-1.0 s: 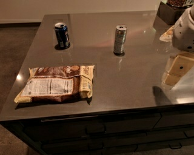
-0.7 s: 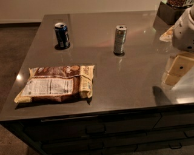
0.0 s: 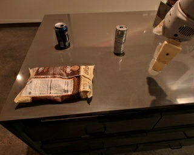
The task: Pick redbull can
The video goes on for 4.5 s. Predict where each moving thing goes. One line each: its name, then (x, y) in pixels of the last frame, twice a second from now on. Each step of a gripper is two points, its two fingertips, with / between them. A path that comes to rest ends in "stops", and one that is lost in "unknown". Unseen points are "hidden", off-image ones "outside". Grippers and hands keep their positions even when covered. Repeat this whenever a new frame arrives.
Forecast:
slim silver Red Bull can: (120, 40) (120, 40) (120, 40) (120, 40) (120, 40) (120, 40) (120, 40) (118, 39) (114, 35) (108, 25)
robot gripper: (152, 73)/(154, 31) (140, 63)/(148, 28) (129, 52)/(142, 24) (122, 43)/(138, 22) (116, 39)/(133, 21) (114, 40)/(130, 23) (114, 39)/(126, 27) (112, 36)/(120, 29) (109, 30)/(116, 25) (103, 19)/(111, 14)

